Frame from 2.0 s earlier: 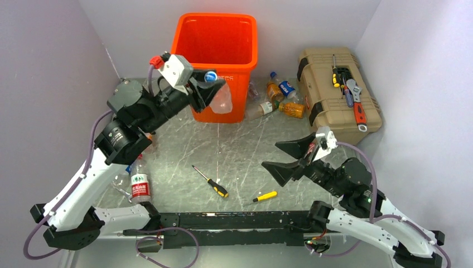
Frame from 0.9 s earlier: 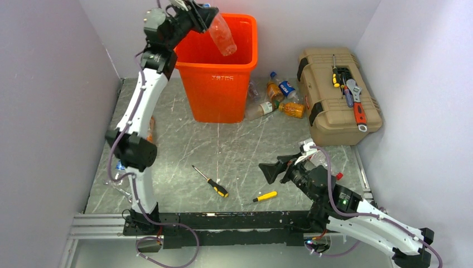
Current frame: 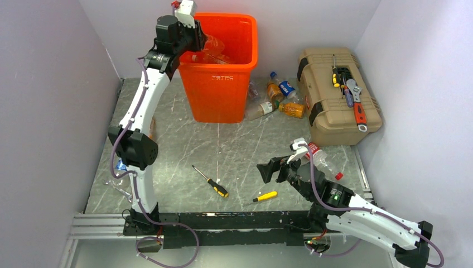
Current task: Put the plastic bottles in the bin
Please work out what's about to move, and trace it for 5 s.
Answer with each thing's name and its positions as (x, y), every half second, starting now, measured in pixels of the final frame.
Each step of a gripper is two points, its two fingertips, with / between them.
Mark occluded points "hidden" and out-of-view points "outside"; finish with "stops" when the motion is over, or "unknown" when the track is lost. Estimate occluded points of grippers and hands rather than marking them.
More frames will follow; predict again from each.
clear bottle with blue-and-white cap: (211, 46) (218, 57) (221, 63) stops
clear bottle with orange label: (148, 133) hidden (148, 133) (148, 133) (148, 133) (148, 133) (148, 133) (148, 133) (148, 133) (149, 131) (147, 109)
robot's left gripper: (200, 36)/(207, 37) (212, 50)/(221, 52) (192, 23)/(212, 30) (132, 68)/(162, 67) (136, 146)/(158, 140) (137, 135)/(159, 129) (138, 138)/(158, 131) (139, 139)/(159, 133) (144, 148)/(162, 143) (147, 146)/(158, 143) (149, 135)/(154, 134)

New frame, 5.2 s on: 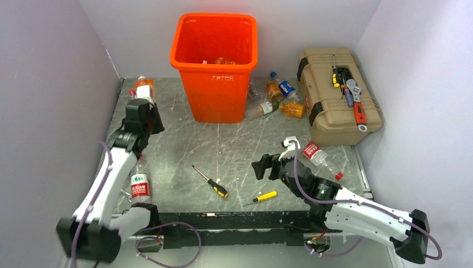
clear bottle with orange label: (146, 100) (161, 99) (214, 125) (225, 135) (225, 136) (225, 135) (228, 132) (234, 126) (234, 92) (231, 47) (230, 44)
robot's left gripper: (153, 122)/(159, 121) (174, 108)/(179, 111) (219, 143)/(220, 148) (225, 155)/(224, 161) (224, 153)/(224, 159) (224, 152)/(224, 159) (223, 150)/(224, 156) (222, 143)/(224, 157) (211, 130)/(220, 154) (187, 116)/(207, 132) (159, 112)/(184, 120)
robot's right gripper: (253, 162)/(272, 158) (254, 162)/(274, 157) (248, 155)/(264, 143) (232, 143)/(246, 127) (248, 136)/(261, 118) (230, 116)/(244, 106) (233, 114)/(238, 111) (234, 113)/(240, 108) (258, 70)/(265, 66) outside (228, 32)/(236, 32)

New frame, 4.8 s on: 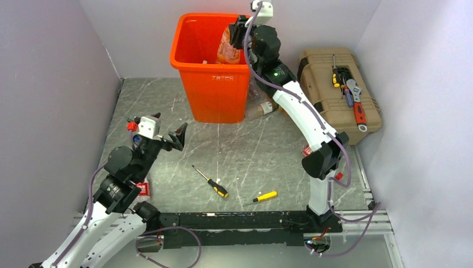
clear bottle with red label and cap: (320, 158) (320, 158) (320, 158) (320, 158) (320, 158) hidden hidden hidden hidden hidden (311, 150)
robot's right gripper: (230, 26)/(238, 25) (216, 47)/(223, 47) (207, 53)/(226, 51) (213, 40)/(236, 37) (252, 109)/(274, 105) (281, 146)/(303, 151) (298, 143)/(318, 153) (303, 141)/(320, 154) (295, 136)/(311, 150) (298, 136)/(315, 150) (313, 138)/(327, 154)

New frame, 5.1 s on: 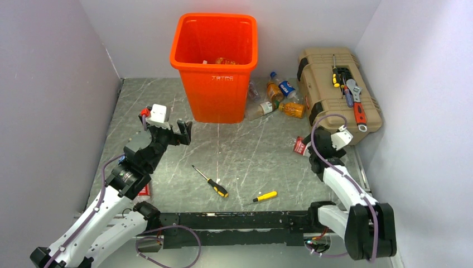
clear bottle with red label and cap: (311, 150) (296, 150) (279, 146) (267, 141) (258, 134) (248, 126) (246, 124) (245, 123) (245, 125) (251, 131) (256, 138)
robot's left gripper: (167, 116)/(191, 121) (168, 116)/(191, 122) (170, 117)/(193, 123) (172, 118)/(195, 124) (172, 118)/(195, 124) (172, 118)/(195, 124) (172, 118)/(196, 124) (173, 118)/(197, 125) (173, 118)/(196, 125) (173, 118)/(196, 125) (181, 118)/(202, 129)
robot's right gripper: (311, 139)/(326, 154) (292, 144)/(306, 157) (285, 148)/(301, 161) (277, 136)/(293, 148) (274, 139)/(290, 152) (265, 136)/(280, 148) (252, 127)/(262, 143) (251, 115)/(257, 132) (246, 117)/(252, 132) (251, 130)/(255, 136) (255, 136)/(261, 136)

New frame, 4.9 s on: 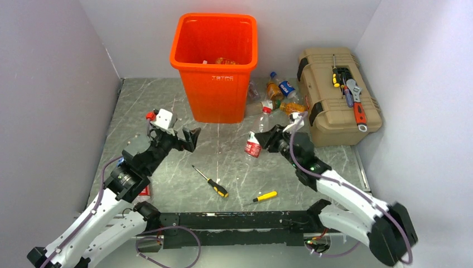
clear bottle with red label and cap: (257, 135) (244, 165) (239, 164) (238, 163) (233, 150) (228, 138) hidden hidden hidden (236, 67) (236, 67)
robot's left gripper: (177, 118)/(200, 128) (217, 126)/(227, 145) (229, 129)/(235, 145) (239, 138)/(243, 146) (241, 139)/(244, 144) (227, 111)/(232, 118) (214, 3)/(225, 11) (201, 28)/(209, 31) (206, 48)/(224, 54) (183, 26)/(209, 35) (153, 80)/(180, 87)
robot's right gripper: (256, 134)/(262, 135) (243, 168)/(247, 161) (237, 168)/(242, 161) (237, 166)/(241, 159) (235, 168)/(240, 160) (242, 165)/(253, 146) (256, 164)/(270, 151) (261, 161)/(278, 155) (263, 159)/(281, 155) (265, 153)/(285, 150) (268, 139)/(289, 143)

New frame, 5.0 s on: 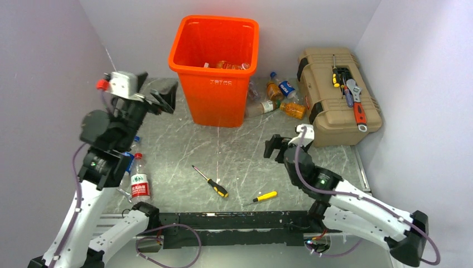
bottle with green cap: (263, 107) (263, 107) (263, 107) (263, 107) (265, 110) (271, 115) (274, 111) (257, 146) (258, 159) (259, 171) (252, 154)
small orange juice bottle: (293, 110) (293, 110) (295, 110) (295, 110) (295, 110) hidden hidden (296, 121) stops
robot's left gripper: (149, 72)/(177, 80) (164, 121)/(186, 124) (161, 120)/(184, 121) (161, 120)/(184, 121) (161, 120)/(184, 121) (161, 120)/(184, 121) (161, 120)/(184, 121) (162, 121)/(185, 122) (164, 122)/(186, 123) (164, 122)/(186, 123) (171, 120)/(192, 123)
robot's right gripper: (267, 141)/(289, 143) (267, 127)/(282, 140) (259, 107)/(268, 124) (261, 102)/(267, 118) (259, 104)/(263, 115) (263, 112)/(268, 121) (267, 106)/(275, 113) (253, 152)/(263, 151) (254, 177)/(264, 174) (255, 185)/(267, 180) (247, 167)/(257, 162)

